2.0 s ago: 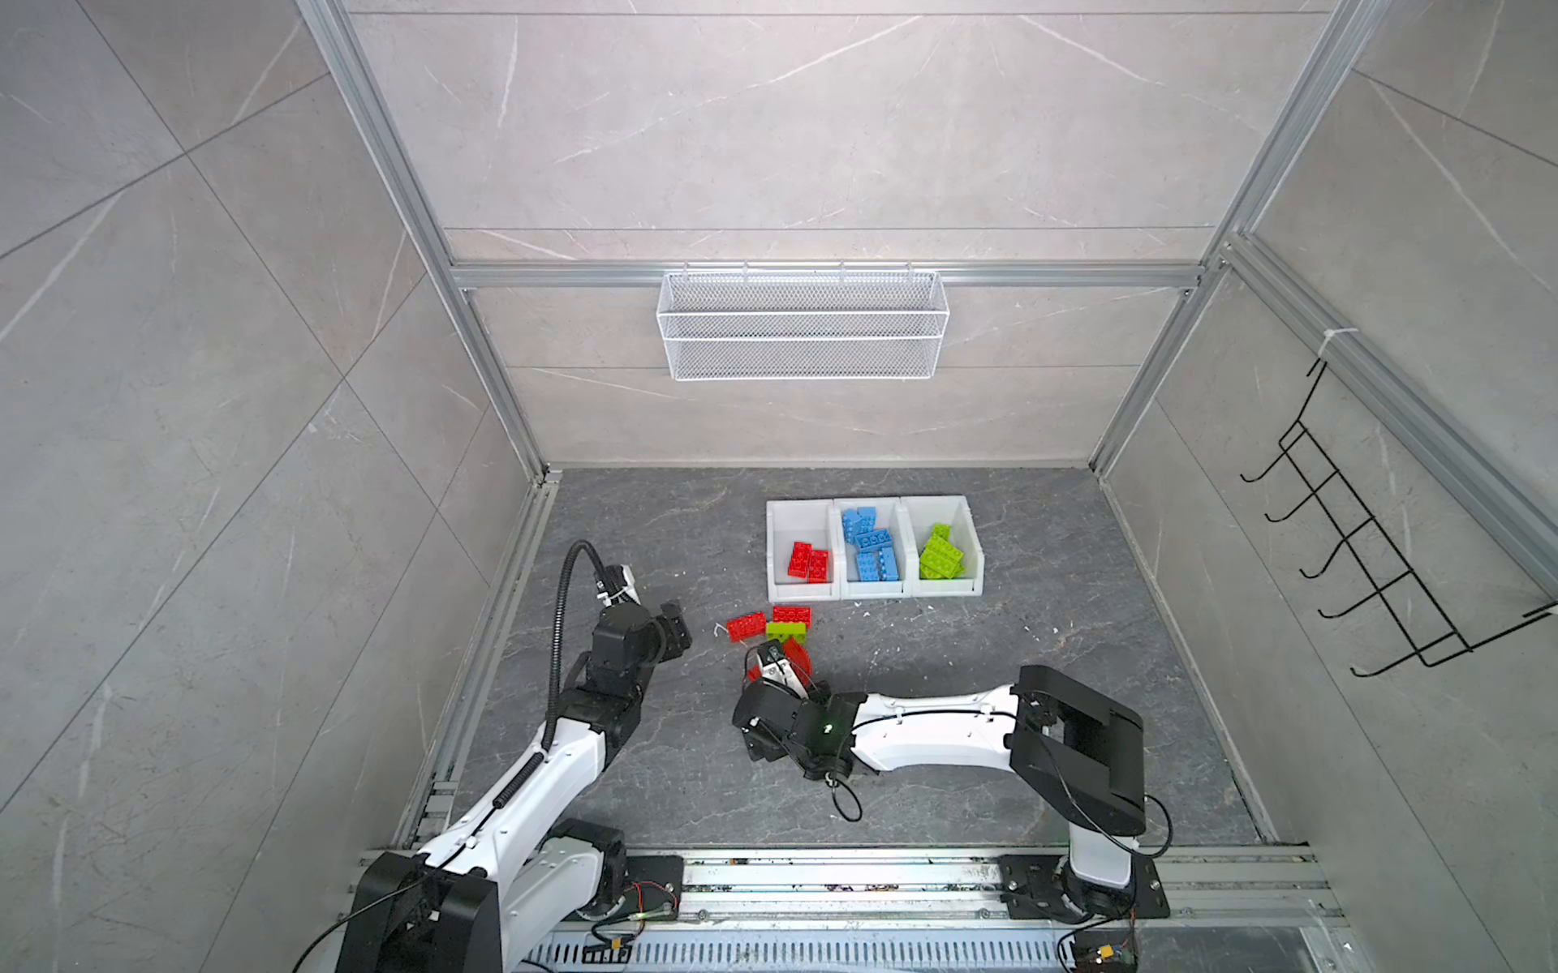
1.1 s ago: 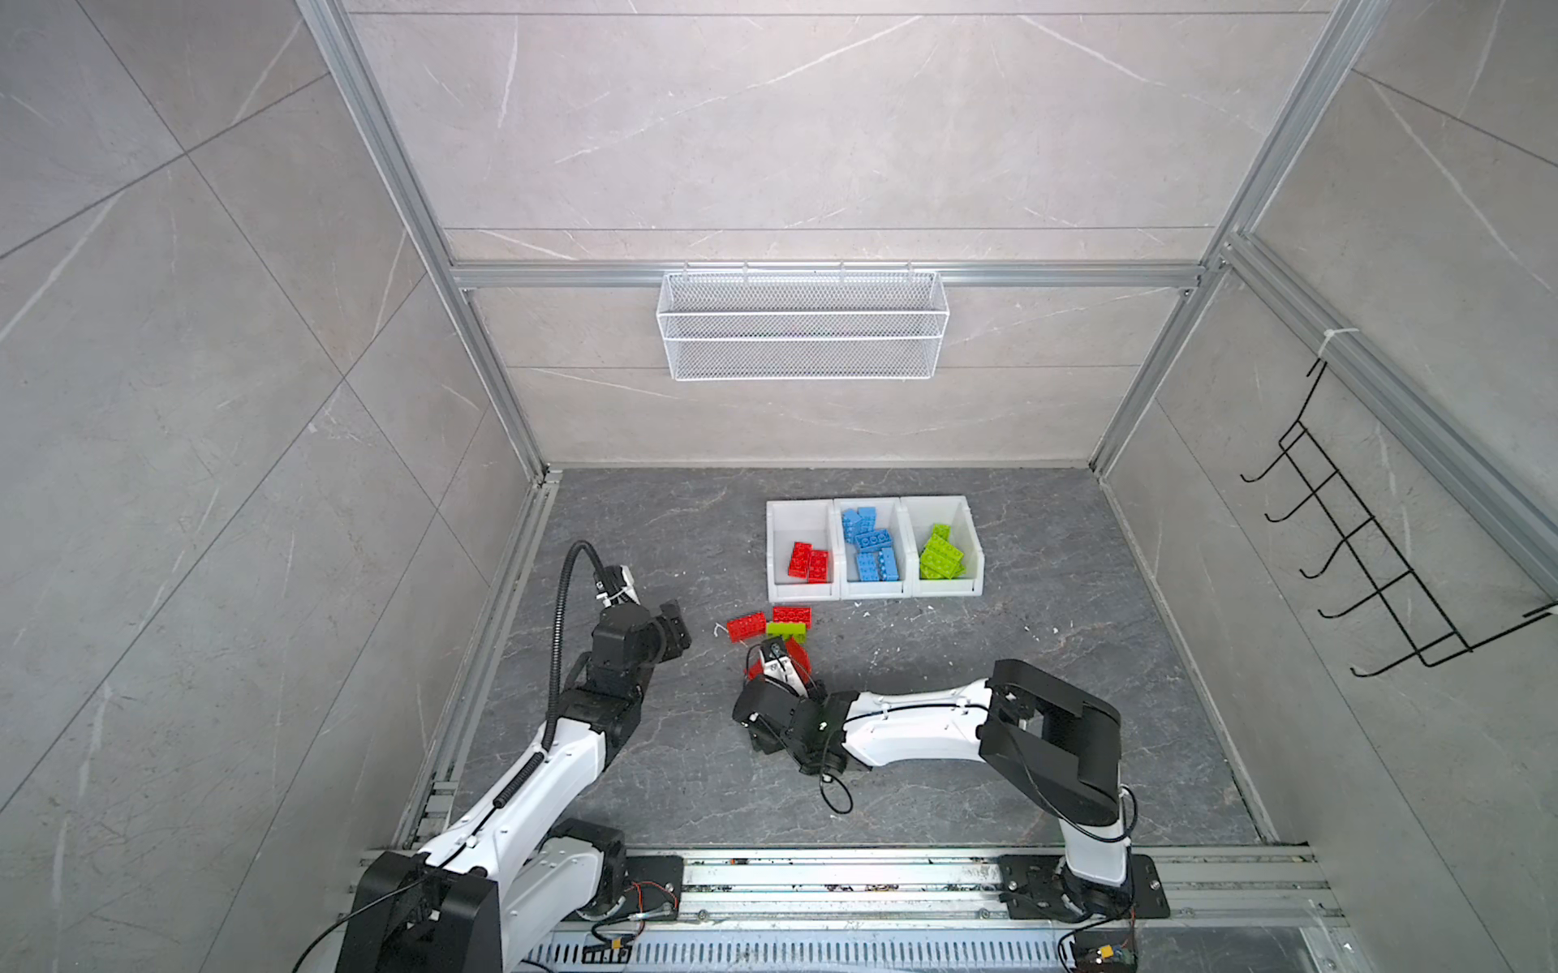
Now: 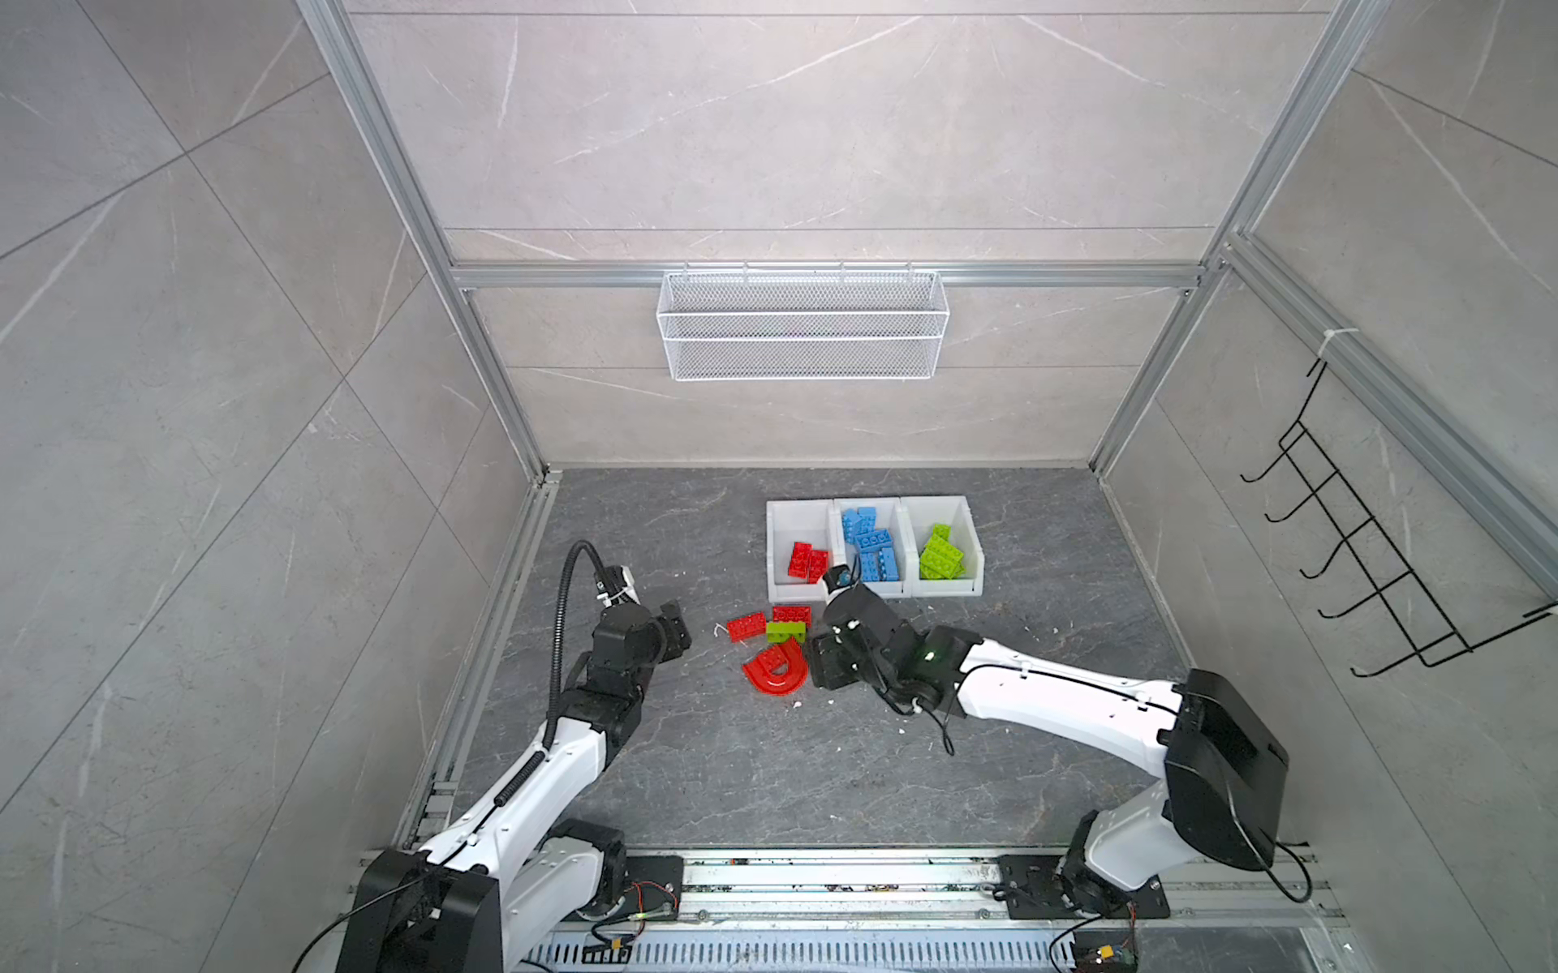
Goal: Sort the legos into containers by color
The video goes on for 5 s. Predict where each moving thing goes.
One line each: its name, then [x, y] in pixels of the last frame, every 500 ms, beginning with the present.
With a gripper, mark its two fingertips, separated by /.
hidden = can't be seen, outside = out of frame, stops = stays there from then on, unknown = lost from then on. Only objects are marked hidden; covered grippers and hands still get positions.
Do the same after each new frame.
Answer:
red arch lego piece: [777, 667] [777, 667] [777, 667] [777, 667] [777, 667] [777, 667] [777, 667] [777, 667] [779, 671] [795, 684] [815, 691]
right gripper: [808, 657]/[818, 684] [859, 596]/[872, 623] [874, 535]/[879, 562] [876, 521]/[879, 547] [862, 506]/[864, 533] [847, 540]/[857, 567] [781, 640]/[798, 667] [771, 654]/[791, 681] [774, 658]/[793, 685] [806, 672]/[826, 701] [822, 687]/[841, 720]

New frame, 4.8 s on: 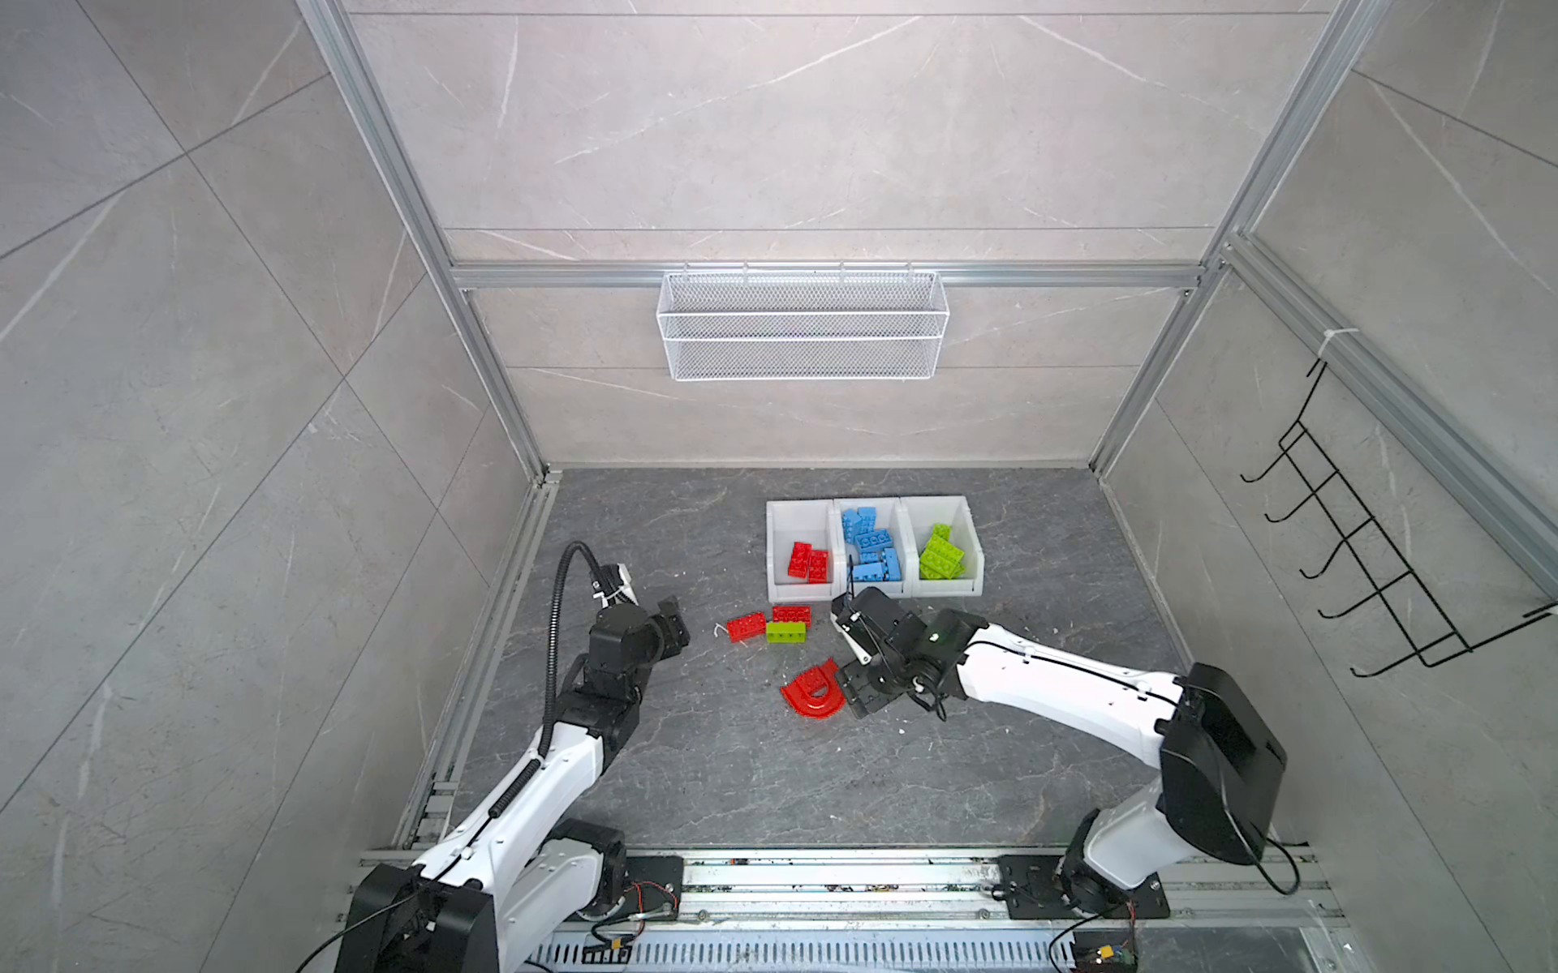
red arch lego piece: [815, 691] hidden hidden [821, 693] [823, 693] [826, 693] [830, 694] [839, 696] stops
right gripper: [840, 684]/[859, 715] [794, 693]/[814, 727] [765, 693]/[785, 730] [763, 684]/[783, 720] [771, 688]/[788, 722] [778, 692]/[794, 724] [787, 694]/[801, 723] [801, 688]/[815, 716] stops

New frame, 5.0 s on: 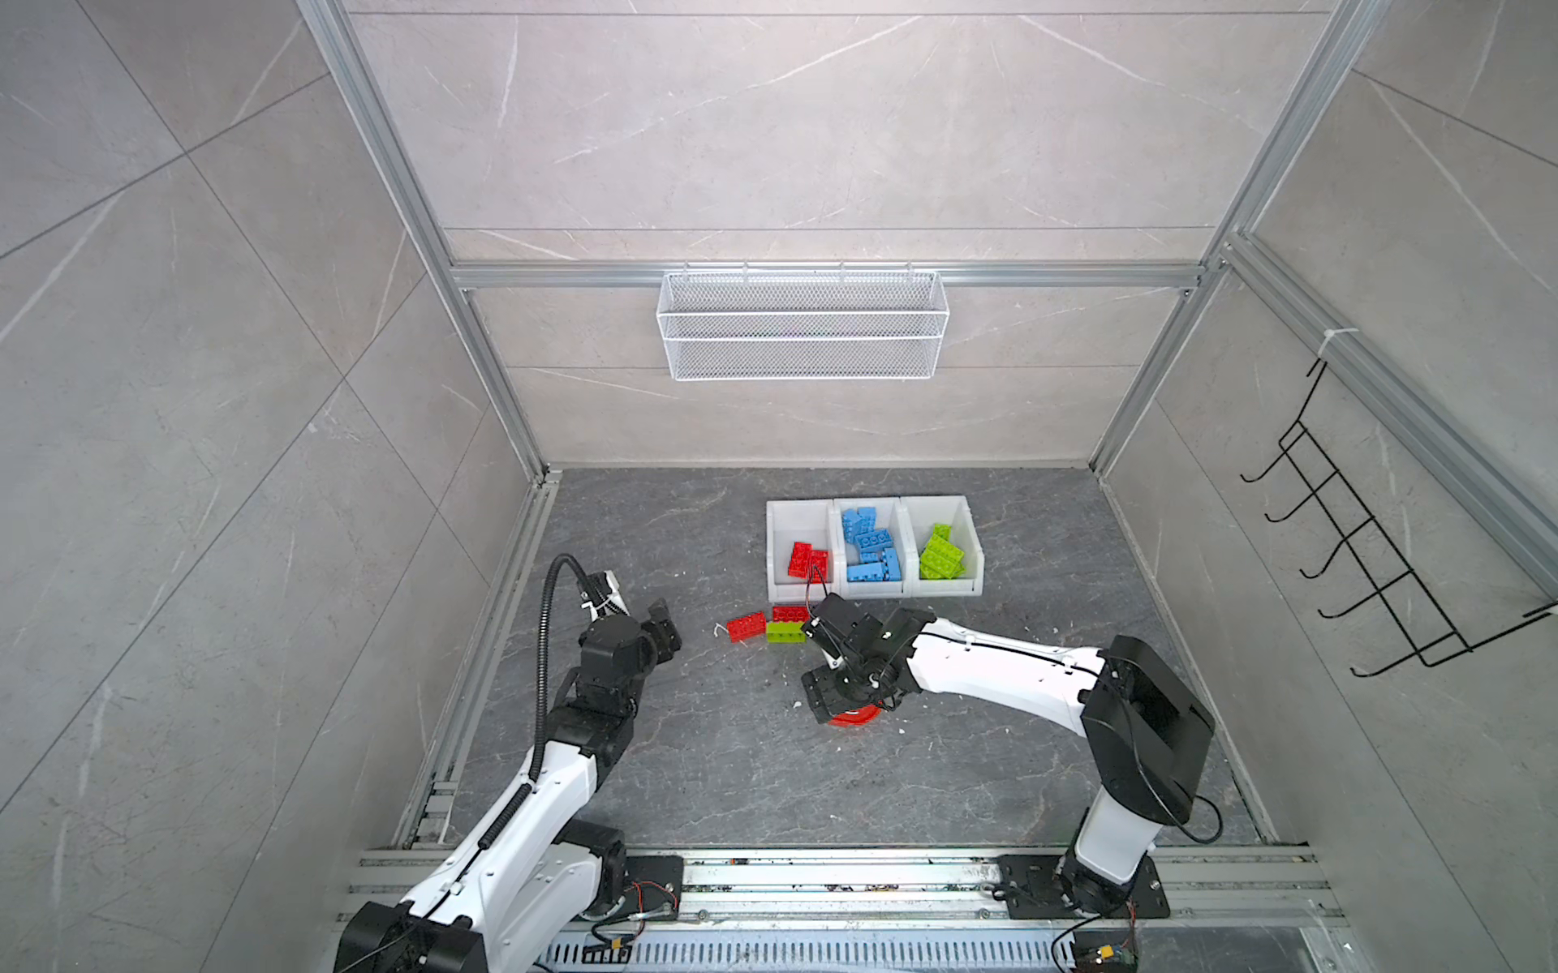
red arch lego piece: [850, 701] [850, 701] [839, 655] [829, 608] [815, 568] [799, 557] stops
right gripper: [803, 686]/[820, 720] [801, 693]/[815, 725] [802, 649]/[815, 678] [803, 605]/[815, 631] [796, 564]/[808, 588] [772, 541]/[782, 568] [773, 547]/[781, 579] [777, 619]/[789, 652] [763, 634]/[773, 665] stops

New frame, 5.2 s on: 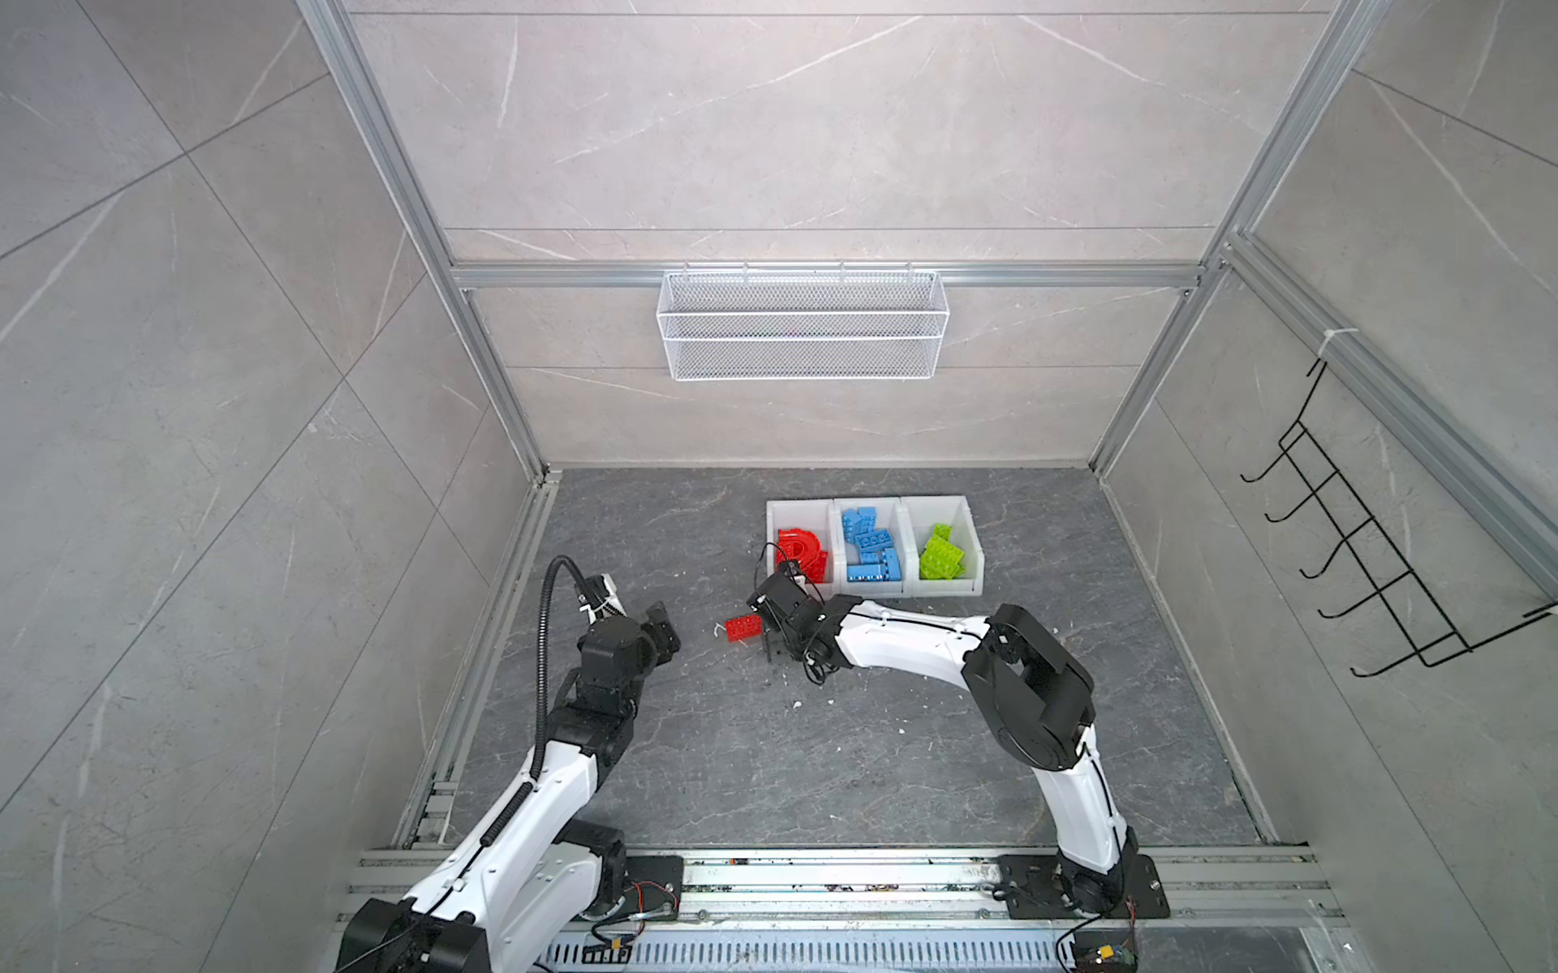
left gripper: [662, 606]/[679, 642] [662, 606]/[679, 642] [662, 611]/[679, 647] [664, 613]/[681, 649] [678, 611]/[691, 647] [743, 598]/[747, 637] [767, 620]/[769, 654] [781, 620]/[781, 649] [780, 611]/[777, 638] [780, 582]/[776, 610] [816, 544]/[812, 570]
right gripper: [762, 635]/[769, 659] [830, 611]/[837, 640] [920, 542]/[923, 569] [934, 517]/[936, 544] [930, 536]/[935, 563] [918, 613]/[937, 652] [898, 615]/[925, 657] [893, 613]/[920, 654] stops

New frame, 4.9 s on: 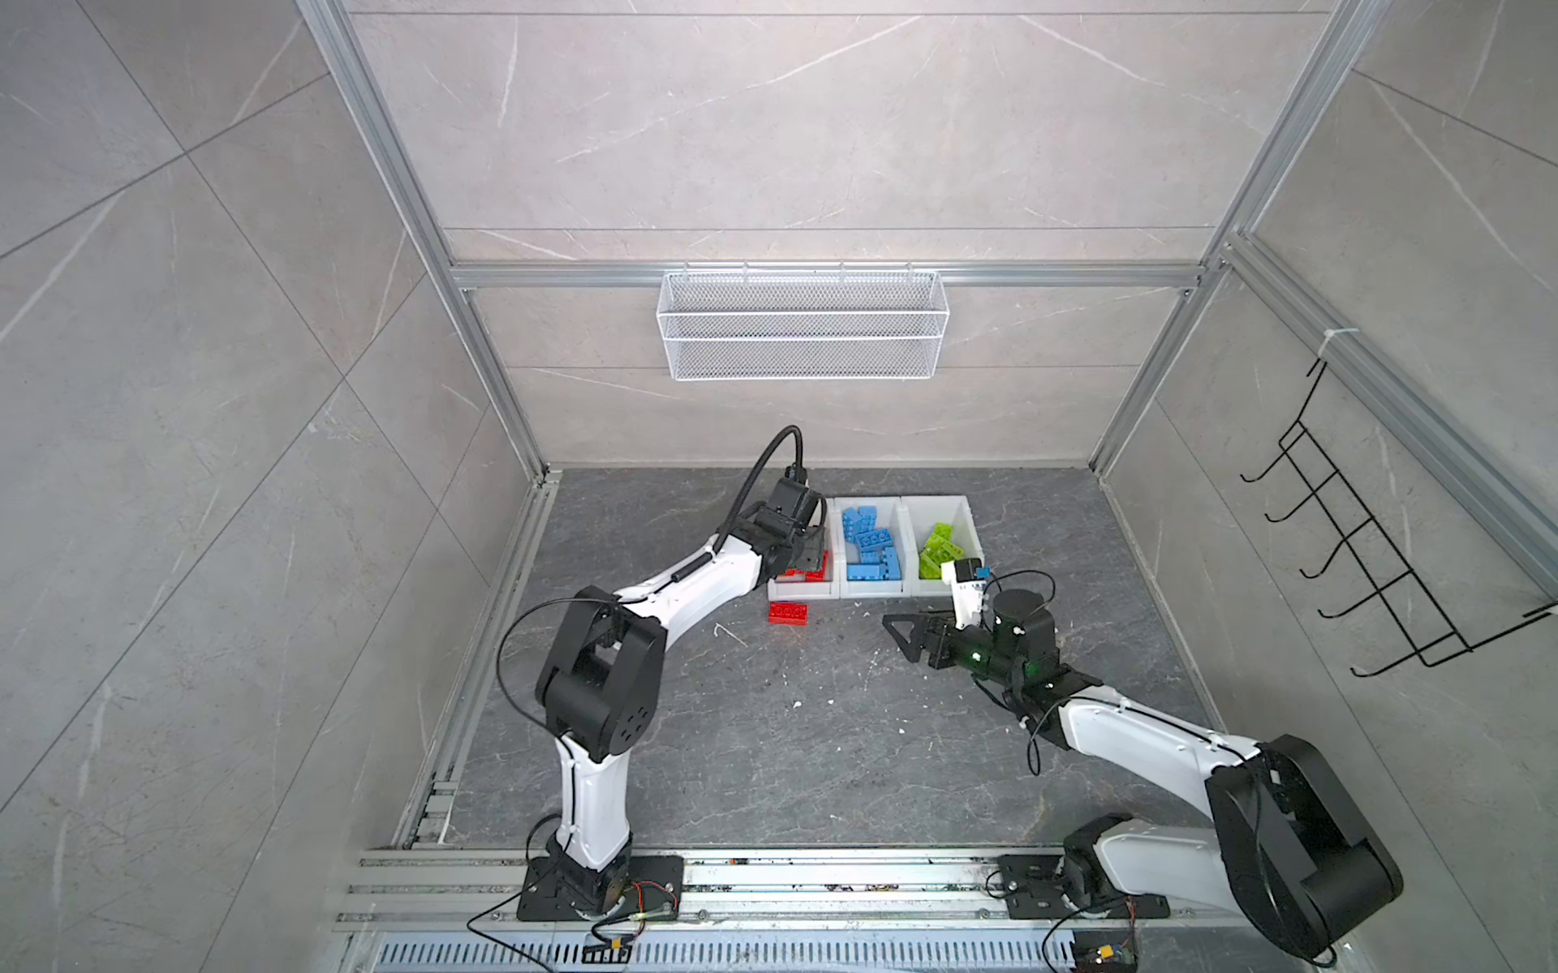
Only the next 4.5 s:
red lego brick: [786, 613] [786, 613] hidden hidden hidden hidden hidden [813, 557] stops
left gripper: [813, 545]/[811, 569] [825, 540]/[818, 572] [824, 590]/[818, 623] [827, 620]/[821, 650] [828, 619]/[821, 644] [829, 580]/[822, 605] [815, 543]/[810, 572] [756, 555]/[760, 591] [625, 602]/[642, 638] [618, 618]/[635, 654]
right gripper: [884, 618]/[913, 662] [881, 620]/[910, 662] [880, 620]/[909, 662] [878, 620]/[907, 663] [875, 620]/[904, 664] [874, 620]/[903, 664] [880, 618]/[906, 661] [903, 607]/[918, 649] [968, 589]/[961, 628] [991, 601]/[983, 635]

